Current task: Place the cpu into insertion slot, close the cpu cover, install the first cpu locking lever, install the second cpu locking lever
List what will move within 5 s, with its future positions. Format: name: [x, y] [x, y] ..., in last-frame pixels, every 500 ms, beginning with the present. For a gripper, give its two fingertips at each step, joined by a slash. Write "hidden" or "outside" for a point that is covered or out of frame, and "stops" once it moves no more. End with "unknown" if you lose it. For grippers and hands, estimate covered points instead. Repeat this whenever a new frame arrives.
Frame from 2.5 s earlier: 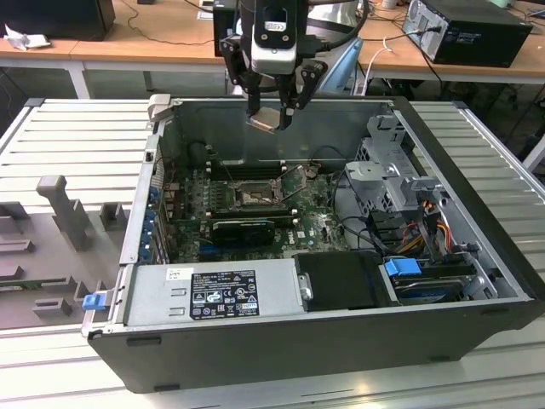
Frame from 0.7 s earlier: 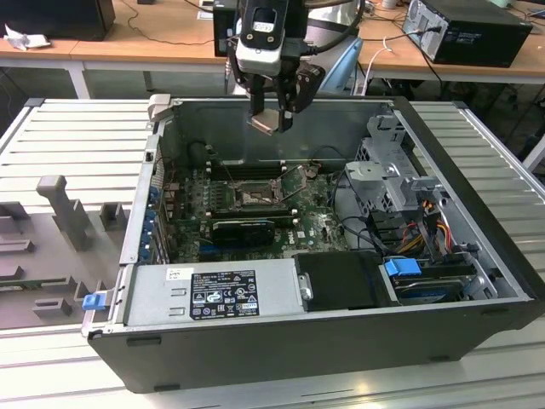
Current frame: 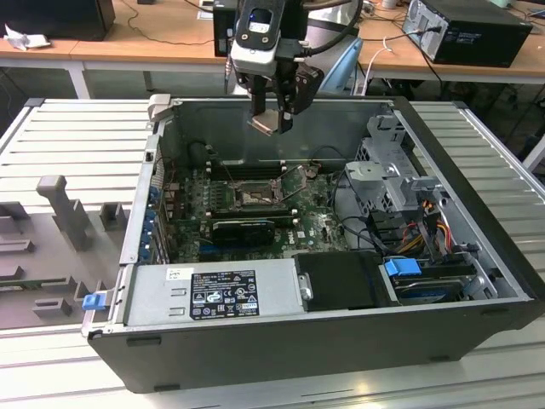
gripper: [283, 131]/[260, 117] [282, 132]/[260, 118] [282, 135]/[260, 121] [282, 135]/[260, 121] [282, 136]/[261, 121] [281, 136]/[261, 121] [281, 138]/[263, 122] [281, 139]/[265, 123] [280, 141]/[267, 124] stops

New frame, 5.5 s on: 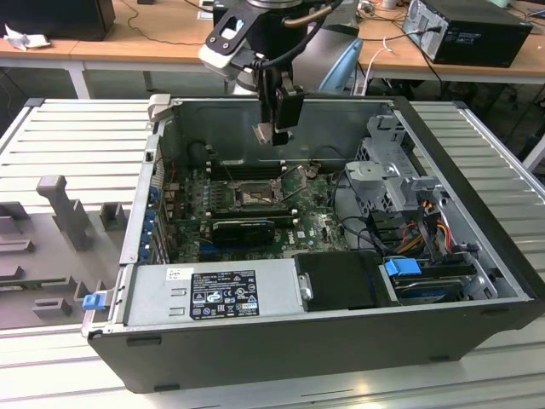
silver square cpu: [272, 132] [273, 134] [273, 136] [273, 138] [273, 141] [273, 146] [272, 150] [272, 154] [271, 160] [270, 163] [270, 166]
gripper: [278, 144]/[269, 126] [278, 145]/[270, 127] [277, 146]/[272, 128] [276, 149]/[272, 131] [275, 155]/[271, 136] [275, 160]/[271, 142] [274, 164]/[271, 145] [274, 166]/[270, 148] [274, 171]/[270, 152] [273, 175]/[270, 156] [273, 179]/[269, 160]

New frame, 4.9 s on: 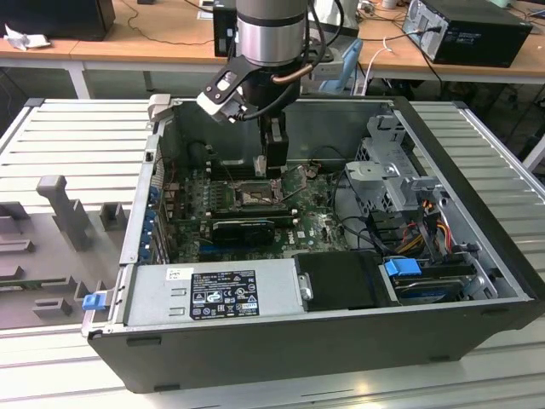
silver square cpu: [270, 165] [270, 169] [270, 172] [269, 177] [269, 181] [267, 182] [265, 184] [264, 183] [261, 182] [258, 182] [257, 186]
gripper: [273, 178]/[269, 160] [273, 181]/[269, 162] [272, 184]/[269, 166] [272, 189]/[268, 171] [271, 194]/[268, 175] [268, 195]/[265, 176] [266, 197]/[263, 178] [265, 194]/[263, 176] [263, 196]/[261, 177] [259, 193]/[257, 176] [258, 197]/[256, 179]

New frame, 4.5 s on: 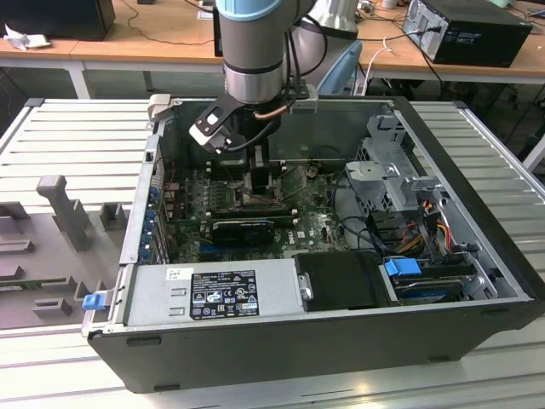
silver square cpu: [258, 182] [257, 186] [256, 189] stops
gripper: [259, 193]/[257, 176] [258, 197]/[256, 179] [257, 202]/[256, 184] [257, 204]/[255, 186] [257, 204]/[255, 187] [258, 205]/[256, 187] [258, 206]/[256, 188] [258, 206]/[256, 188] [258, 207]/[256, 187] [258, 205]/[256, 185] [258, 203]/[256, 183]

